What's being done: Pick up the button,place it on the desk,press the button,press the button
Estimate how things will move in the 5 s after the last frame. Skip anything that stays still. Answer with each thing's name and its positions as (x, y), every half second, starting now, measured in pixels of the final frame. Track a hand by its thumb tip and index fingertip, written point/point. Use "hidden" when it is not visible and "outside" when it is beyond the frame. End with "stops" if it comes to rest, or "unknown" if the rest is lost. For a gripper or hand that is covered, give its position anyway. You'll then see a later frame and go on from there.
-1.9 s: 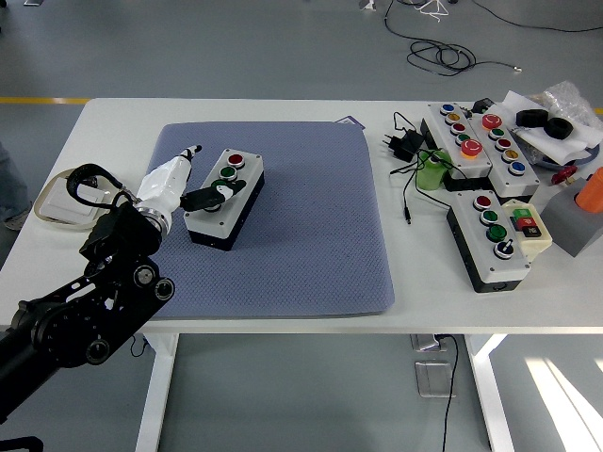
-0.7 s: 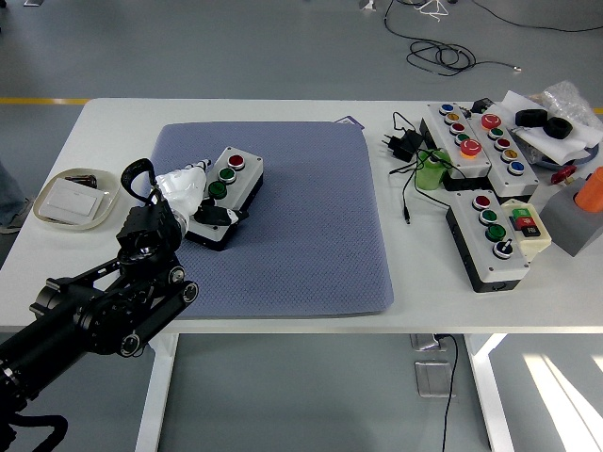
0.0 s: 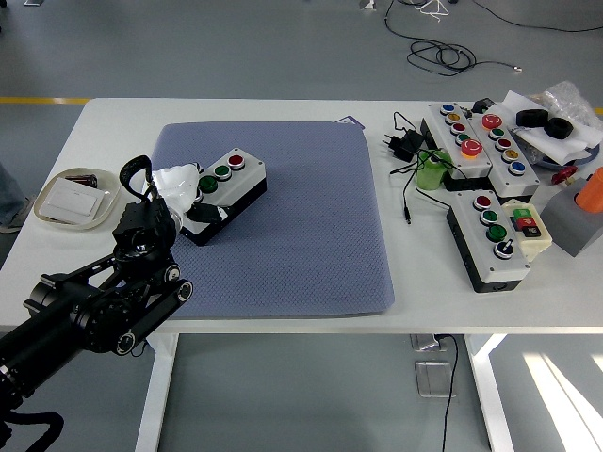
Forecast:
grey push-button control box: (220, 195) (223, 190) (264, 189) (288, 199) (282, 218) (277, 227) (276, 227) (272, 222) stops
white and black robot hand: (230, 211)/(204, 172) (230, 208)/(209, 167) (265, 210)/(257, 161) (284, 222)/(286, 169) (276, 239)/(283, 188) (270, 249)/(278, 197) (269, 249)/(280, 197) (253, 242)/(282, 187) (263, 213)/(295, 147) (266, 213)/(298, 158) (262, 224)/(293, 190)

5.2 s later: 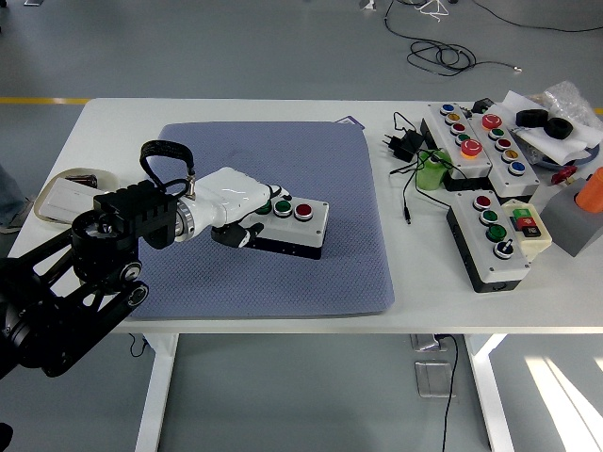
white and black robot hand: (261, 227)/(290, 199) (255, 231)/(282, 203) (255, 234)/(283, 207) (263, 225)/(292, 198) (275, 232)/(305, 205) (276, 240)/(305, 213) (278, 228)/(308, 201) (274, 172)/(287, 145) (267, 95)/(250, 67) (187, 76)/(198, 93) (170, 87)/(181, 103)

